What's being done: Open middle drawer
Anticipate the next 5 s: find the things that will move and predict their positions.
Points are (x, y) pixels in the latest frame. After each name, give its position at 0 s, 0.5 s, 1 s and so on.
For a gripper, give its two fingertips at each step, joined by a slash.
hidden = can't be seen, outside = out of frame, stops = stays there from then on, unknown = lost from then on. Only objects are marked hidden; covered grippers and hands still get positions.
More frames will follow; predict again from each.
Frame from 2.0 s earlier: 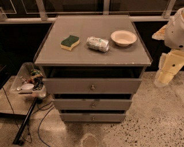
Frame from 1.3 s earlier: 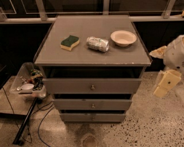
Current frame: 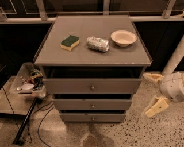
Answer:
robot gripper: (143, 75)/(146, 116) (139, 84)/(137, 123) (134, 93)/(129, 130) (129, 98)/(125, 132) (120, 103)/(120, 135) (121, 104)/(119, 136) (119, 103)/(114, 134) (117, 101)/(109, 129) (117, 100)/(107, 127) (117, 99)/(107, 127) (116, 98)/(106, 126)

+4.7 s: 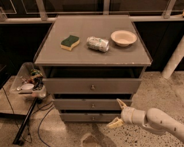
robot gripper: (117, 99)/(107, 126) (115, 97)/(105, 124) (113, 95)/(103, 121) (113, 94)/(104, 118) (116, 94)/(107, 117) (119, 93)/(111, 116) (116, 93)/(108, 115) (113, 94)/(106, 116) (113, 94)/(108, 119) (112, 94)/(107, 116) (111, 95)/(107, 110)

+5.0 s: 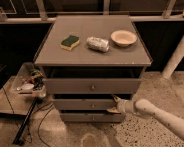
gray middle drawer with round knob: (93, 102) (93, 103) (93, 103) (92, 104) (92, 105) (92, 105) (93, 105) (92, 105) (92, 106) (92, 107) (92, 108)
robot gripper: (111, 95)/(107, 110) (110, 98)/(108, 106) (110, 98)/(108, 106) (110, 99)/(108, 107) (110, 100)/(108, 108) (110, 101)/(109, 108) (111, 100)/(109, 108) (110, 101)/(109, 109) (111, 103)/(109, 110) (111, 105)/(110, 112) (111, 108)/(110, 114)

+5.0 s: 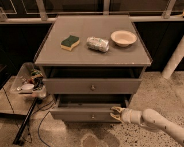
robot gripper: (111, 108)/(110, 114) (111, 108)/(110, 113) (111, 108)/(110, 113) (111, 109)/(111, 115) (112, 110)/(111, 115) (112, 111)/(111, 116) (112, 113)/(111, 118) (112, 112)/(111, 118) (111, 112)/(110, 121) (112, 109)/(109, 127) (114, 103)/(110, 132)

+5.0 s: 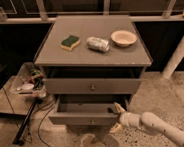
gray middle drawer with round knob: (92, 111) (92, 111) (92, 111) (92, 113) stops
robot gripper: (114, 103)/(110, 132) (112, 107)/(109, 126) (112, 112)/(110, 121) (115, 117)/(114, 125) (117, 123)/(117, 128) (118, 124)/(118, 128) (118, 125)/(118, 128) (119, 120)/(118, 135) (121, 116)/(118, 142) (122, 112)/(117, 145) (121, 110)/(116, 141)

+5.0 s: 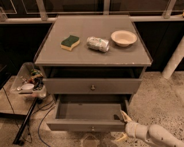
gray middle drawer with round knob: (92, 114) (92, 114) (92, 114) (92, 115) (92, 116) stops
robot gripper: (121, 110)/(116, 141) (121, 110)/(116, 141) (121, 111)/(114, 137) (118, 118)/(114, 133) (116, 123)/(114, 133) (117, 123)/(114, 134) (117, 124)/(115, 134) (117, 125)/(115, 135) (118, 125)/(115, 136) (118, 124)/(115, 136) (119, 120)/(116, 135)

